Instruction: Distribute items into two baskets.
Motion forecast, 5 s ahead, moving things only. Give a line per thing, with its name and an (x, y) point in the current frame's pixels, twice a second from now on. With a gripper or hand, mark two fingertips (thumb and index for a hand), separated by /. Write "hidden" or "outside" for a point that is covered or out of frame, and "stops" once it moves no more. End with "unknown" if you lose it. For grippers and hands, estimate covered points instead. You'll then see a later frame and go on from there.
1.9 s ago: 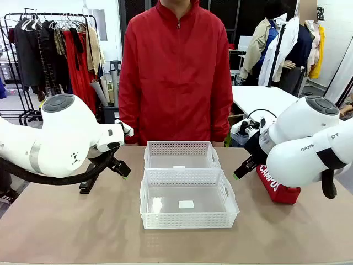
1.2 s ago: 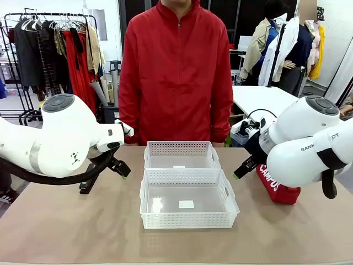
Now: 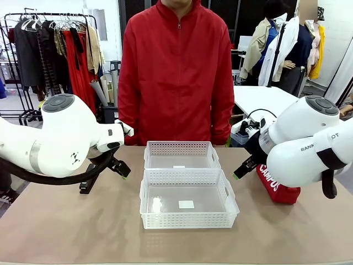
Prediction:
robot's left gripper: (126, 177)/(108, 166) (126, 177)/(108, 166) (126, 177)/(108, 166) (126, 177)/(108, 166) (126, 177)/(108, 166) (130, 180)/(111, 169) (141, 178)/(123, 173) (145, 149)/(129, 152) (148, 140)/(133, 145) (148, 138)/(134, 144) (155, 93)/(146, 111)
robot's right gripper: (252, 165)/(236, 177) (246, 166)/(229, 175) (247, 158)/(230, 163) (247, 159)/(230, 165) (247, 159)/(230, 165) (247, 159)/(230, 165) (247, 159)/(230, 165) (240, 155)/(221, 152) (235, 147)/(217, 140) (232, 148)/(214, 139) (222, 120)/(209, 97)

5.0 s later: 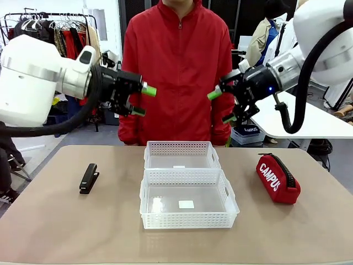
hand on the left: (137, 157)/(132, 165) (138, 157)/(133, 165) (138, 157)/(133, 165) (138, 157)/(133, 165) (139, 157)/(134, 165) (139, 156)/(134, 164) (140, 156)/(135, 164) (140, 155)/(135, 163) (141, 154)/(136, 163) (143, 154)/(138, 162) (146, 154)/(141, 162)
hand on the right: (213, 158)/(218, 167) (214, 158)/(218, 167) (214, 158)/(218, 167) (214, 158)/(218, 166) (220, 150)/(226, 158) (235, 131)/(245, 137) (250, 112)/(264, 116) (250, 120)/(266, 127) (250, 128)/(267, 138) (248, 132)/(265, 143) (247, 132)/(263, 143)
robot's left gripper: (155, 93)/(146, 111) (143, 49)/(140, 76) (126, 35)/(127, 67) (115, 25)/(120, 59) stops
robot's right gripper: (222, 120)/(209, 97) (224, 82)/(217, 52) (244, 67)/(242, 34) (261, 61)/(262, 27) (262, 62)/(265, 29) (262, 62)/(265, 29) (262, 62)/(265, 29) (262, 62)/(265, 29) (262, 62)/(265, 29) (263, 75)/(259, 44) (281, 97)/(261, 78)

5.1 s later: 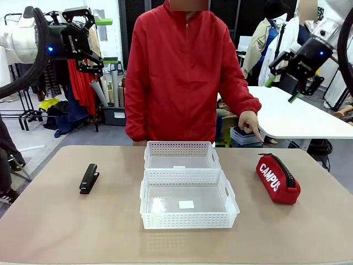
red CAMPUS pencil case: (278, 179) (278, 179) (278, 179) (278, 179) (278, 179) (278, 179) (278, 179) (276, 179) (276, 174) (279, 152) (277, 115)
hand on the right: (247, 131)/(263, 142) (245, 131)/(260, 141) (244, 130)/(260, 140) (244, 131)/(259, 141) (243, 132)/(258, 144) (243, 134)/(258, 145) (243, 134)/(258, 146) (243, 135)/(258, 146) (240, 134)/(255, 145) (238, 133)/(253, 143) (239, 131)/(255, 140)
robot's right gripper: (287, 101)/(265, 85) (311, 124)/(284, 117) (315, 133)/(288, 128) (313, 140)/(287, 136) (306, 162)/(281, 158) (298, 171)/(274, 168) (291, 175)/(271, 172) (285, 175)/(276, 174) (284, 171)/(281, 170) (287, 145)/(284, 144) (285, 105)/(281, 105)

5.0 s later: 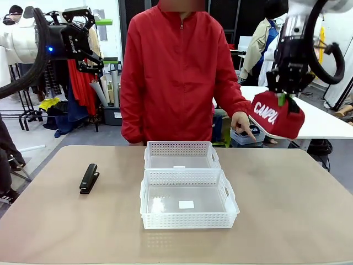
red CAMPUS pencil case: (277, 115) (279, 79) (279, 64) (278, 63) (278, 63) (278, 63) (278, 63) (278, 63) (278, 63) (274, 63) (251, 65)
hand on the left: (142, 155)/(137, 163) (144, 156)/(139, 164) (145, 155)/(140, 164) (146, 155)/(141, 163) (146, 155)/(141, 163) (146, 155)/(141, 163) (142, 155)/(137, 163) (140, 155)/(135, 163) (145, 154)/(140, 163) (149, 154)/(144, 162) (150, 153)/(145, 161)
hand on the right: (239, 131)/(255, 140) (220, 145)/(225, 153) (216, 150)/(218, 159) (216, 152)/(219, 161) (216, 152)/(218, 161) (221, 110)/(223, 119) (214, 123)/(219, 135) (209, 132)/(216, 148) stops
robot's right gripper: (285, 105)/(281, 105) (286, 71)/(282, 71) (288, 54)/(284, 53) (287, 54)/(283, 54) (287, 54)/(283, 54) (287, 54)/(283, 54) (287, 54)/(283, 54) (287, 54)/(283, 54) (287, 54)/(283, 54) (286, 54)/(282, 54) (262, 56)/(259, 56)

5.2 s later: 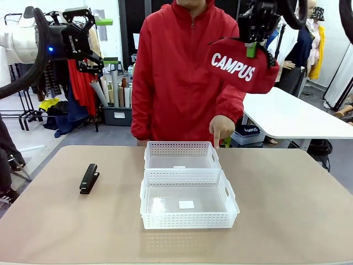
red CAMPUS pencil case: (242, 66) (214, 72) (201, 83) (198, 92) (201, 98) (200, 97) (200, 97) (200, 97) (200, 97) (200, 97) (197, 106)
hand on the left: (150, 153)/(145, 161) (165, 120)/(156, 126) (161, 67)/(150, 45) (159, 47)/(147, 15) (159, 48)/(148, 16) (163, 45)/(154, 13) (161, 44)/(152, 13) (161, 75)/(155, 60) (164, 142)/(165, 158) stops
hand on the right: (211, 133)/(216, 149) (213, 125)/(210, 135) (216, 136)/(217, 144) (215, 140)/(217, 148) (212, 138)/(213, 147) (208, 138)/(210, 147) (209, 138)/(211, 147) (210, 139)/(212, 148) (210, 139)/(211, 147) (210, 139)/(212, 147) outside
robot's right gripper: (252, 58)/(250, 58) (228, 64)/(227, 64) (214, 71)/(213, 73) (213, 86)/(214, 87) stops

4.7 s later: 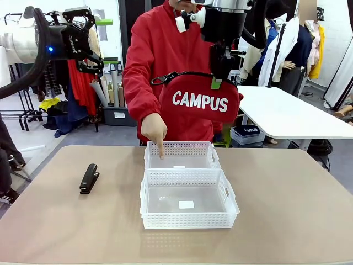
red CAMPUS pencil case: (200, 97) (195, 112) (194, 141) (203, 165) (207, 172) (202, 175) (193, 185) (191, 195) (192, 199) stops
hand on the left: (162, 142)/(162, 159) (164, 143)/(164, 160) (165, 144)/(165, 161) (164, 146)/(164, 164) (163, 148)/(163, 166) (162, 150)/(162, 167) (160, 151)/(160, 169) stops
robot's right gripper: (213, 88)/(214, 89) (210, 94)/(211, 96) (200, 126)/(202, 128) (217, 155)/(219, 157) (216, 161)/(217, 163) (214, 161)/(215, 163) (201, 174)/(202, 176) (200, 185)/(200, 188) (202, 189)/(203, 192) (202, 186)/(203, 194) (201, 173)/(203, 191)

